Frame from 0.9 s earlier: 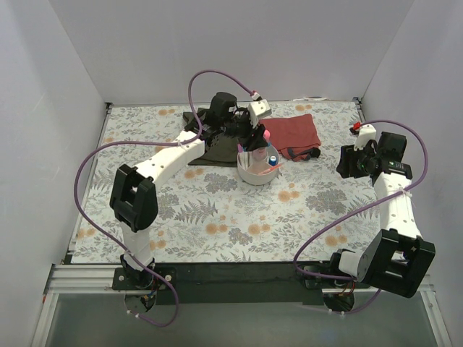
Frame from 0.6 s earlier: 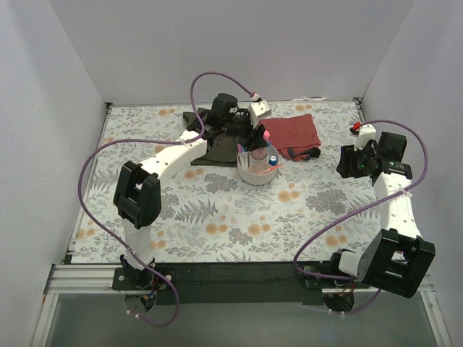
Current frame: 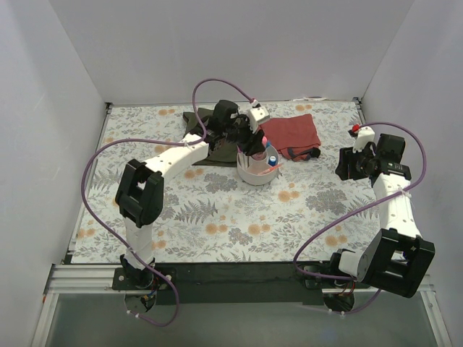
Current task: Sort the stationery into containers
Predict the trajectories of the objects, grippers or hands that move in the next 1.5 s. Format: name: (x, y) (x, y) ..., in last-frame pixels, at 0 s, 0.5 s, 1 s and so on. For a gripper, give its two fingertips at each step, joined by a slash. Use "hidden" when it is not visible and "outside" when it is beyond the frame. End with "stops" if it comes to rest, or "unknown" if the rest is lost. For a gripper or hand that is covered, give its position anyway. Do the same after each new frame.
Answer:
pink-capped glue stick: (260, 142) (256, 150) stops
robot's left gripper: (260, 140)/(265, 149) (256, 145)/(262, 155) (252, 114)/(264, 129) (163, 121)/(186, 124)
robot's right gripper: (336, 171)/(350, 168) (335, 174)/(349, 171) (331, 169)/(354, 165) (345, 150)/(372, 150)

